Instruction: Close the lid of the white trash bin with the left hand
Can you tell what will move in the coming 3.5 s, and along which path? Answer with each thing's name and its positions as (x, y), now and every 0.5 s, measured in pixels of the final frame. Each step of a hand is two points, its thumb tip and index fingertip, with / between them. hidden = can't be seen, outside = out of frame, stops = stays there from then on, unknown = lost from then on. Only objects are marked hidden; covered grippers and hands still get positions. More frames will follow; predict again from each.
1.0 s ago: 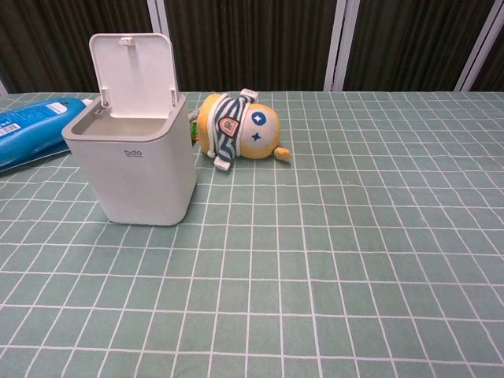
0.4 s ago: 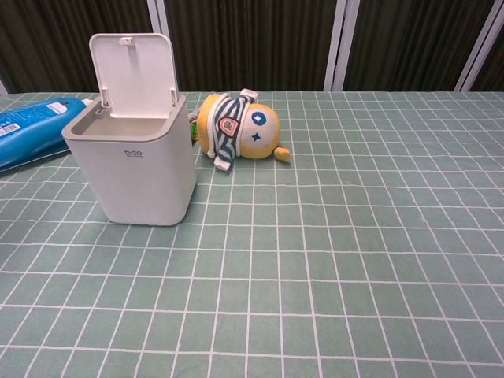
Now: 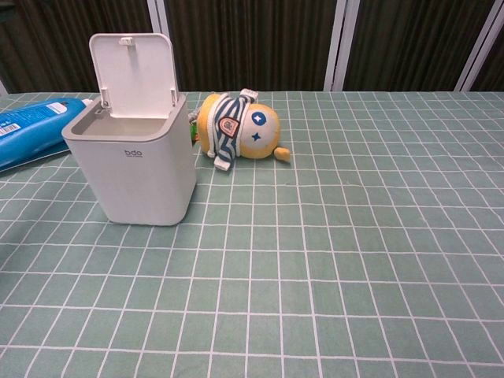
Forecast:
white trash bin lid: (135, 75) (135, 75) (132, 76) (128, 84) (125, 105) (126, 121) stops
left robot hand: (13, 8)/(19, 0) (131, 19)/(151, 18) (126, 49)/(132, 28) (97, 71)/(116, 51) (72, 106)/(105, 94) (58, 141)/(100, 130) (39, 106)/(92, 69) outside

